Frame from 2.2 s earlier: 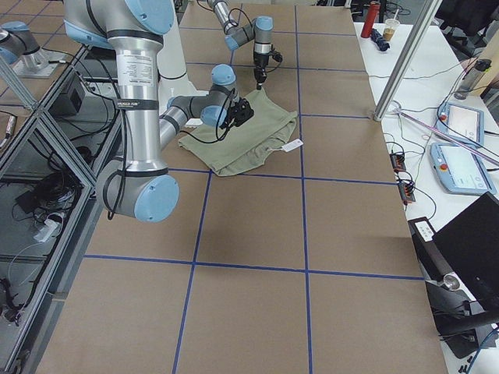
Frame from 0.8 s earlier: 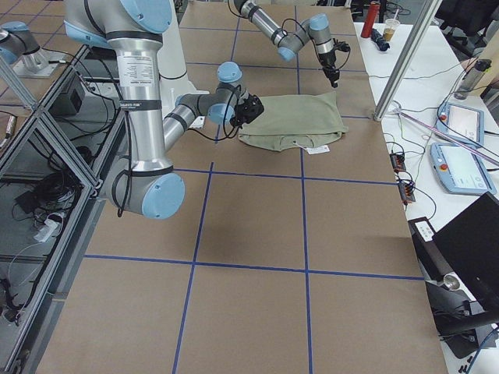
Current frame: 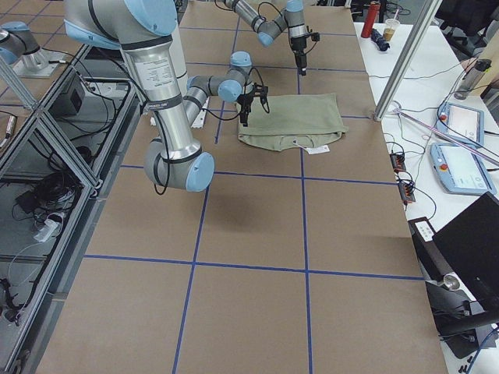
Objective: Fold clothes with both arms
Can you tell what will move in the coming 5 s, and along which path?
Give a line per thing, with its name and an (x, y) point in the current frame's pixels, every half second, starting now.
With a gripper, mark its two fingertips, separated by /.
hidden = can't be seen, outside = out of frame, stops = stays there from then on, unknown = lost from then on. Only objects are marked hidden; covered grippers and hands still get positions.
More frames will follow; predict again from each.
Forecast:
robot's right gripper: (249, 113)/(246, 126) (247, 118)/(250, 129) (243, 125)/(248, 135) (243, 130)/(248, 138) (243, 142)/(249, 150) (241, 137)/(248, 145) (248, 124)/(253, 132) (248, 124)/(252, 131) (245, 125)/(249, 132) (244, 128)/(247, 133) (245, 132)/(245, 132)

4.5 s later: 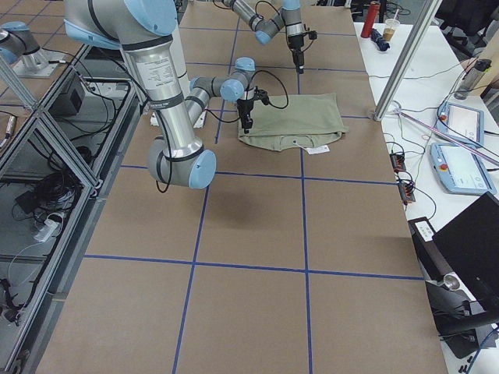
robot's right gripper: (243, 128)/(247, 133) (245, 132)/(245, 132) (241, 138)/(241, 139) (235, 142)/(235, 142) (240, 135)/(240, 143) (249, 131)/(242, 140) (252, 133)/(242, 142) (253, 133)/(242, 142) (251, 135)/(240, 144) (250, 136)/(240, 144) (247, 140)/(243, 144)

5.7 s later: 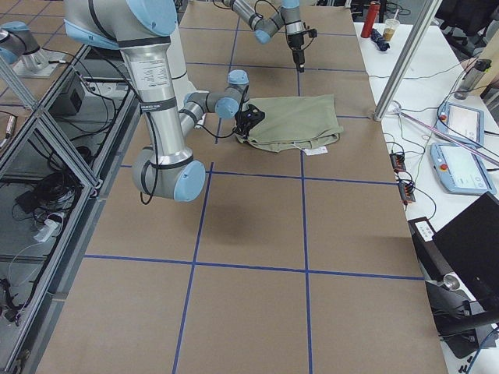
olive green shirt: (288, 123) (287, 123) (287, 123) (286, 122) (286, 122) (286, 122) (281, 121) (275, 120) (283, 121) (291, 123) (296, 123)
robot's left gripper: (298, 72)/(301, 73) (283, 78)/(288, 78) (253, 90)/(258, 90) (238, 98)/(242, 99) (235, 100)/(239, 101) (238, 100)/(238, 100) (239, 92)/(239, 92) (238, 85)/(238, 85) (248, 76)/(249, 76) (280, 69)/(280, 69) (300, 78)/(301, 78)
robot's right gripper: (247, 137)/(246, 138) (246, 135)/(245, 135) (242, 133)/(241, 133) (241, 133)/(240, 133) (241, 133)/(240, 133) (241, 133)/(240, 133) (235, 129)/(234, 129) (228, 127)/(227, 127) (232, 119)/(231, 119) (262, 117)/(261, 118) (292, 125)/(291, 126)

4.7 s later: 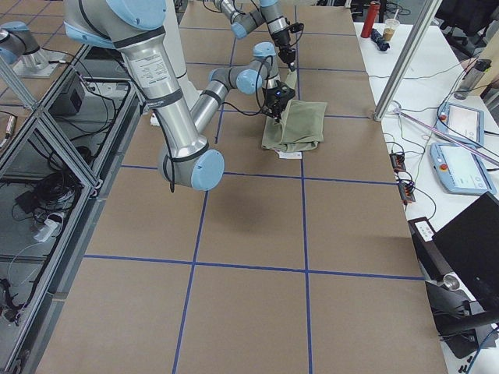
robot's left gripper: (292, 72)/(292, 72) (306, 85)/(307, 85) (328, 86)/(329, 87) (327, 74)/(333, 77) (322, 59)/(324, 64) (318, 34)/(315, 39) (311, 9)/(306, 15) outside/(292, 4) outside stops
robot's right gripper: (278, 121)/(277, 122) (300, 128)/(299, 129) (320, 139)/(319, 141) (339, 138)/(334, 150) (344, 144)/(339, 160) (341, 171)/(338, 191) (323, 214)/(325, 239) (312, 225)/(315, 251) (303, 229)/(306, 255) (296, 229)/(298, 255) (294, 230)/(296, 256)

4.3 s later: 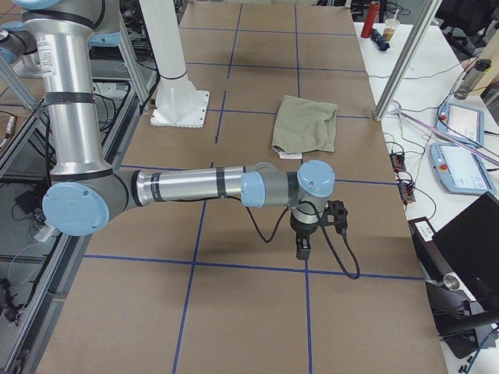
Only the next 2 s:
robot's right gripper: (297, 229)/(300, 255) (295, 230)/(296, 256) (292, 230)/(294, 257) (288, 230)/(289, 257) (287, 230)/(288, 257)

